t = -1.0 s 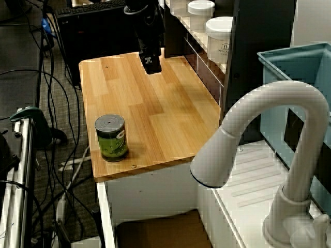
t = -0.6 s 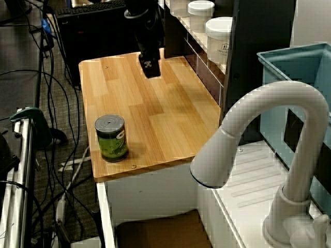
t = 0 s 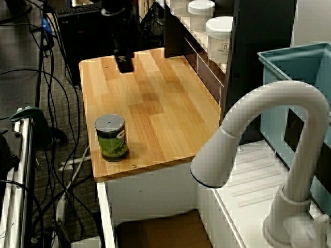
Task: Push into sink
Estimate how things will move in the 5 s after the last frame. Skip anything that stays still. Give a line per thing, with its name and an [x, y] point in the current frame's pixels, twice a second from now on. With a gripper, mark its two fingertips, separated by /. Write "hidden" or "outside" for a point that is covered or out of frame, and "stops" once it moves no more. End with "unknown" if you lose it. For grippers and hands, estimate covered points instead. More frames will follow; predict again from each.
green can: [112, 138] [112, 138] [112, 138] [112, 138] [112, 138] [131, 141] [150, 143] [150, 143] [150, 143] [150, 145] [166, 186]
black robot gripper: [126, 71]/[130, 56] [87, 74]/[94, 59] [73, 100]/[83, 82] [72, 123]/[86, 104] [75, 138]/[93, 118] [101, 150]/[117, 127] [126, 161]/[142, 136] [115, 119]/[130, 101] [123, 102]/[130, 84] [152, 117]/[154, 94] [147, 134]/[152, 108]

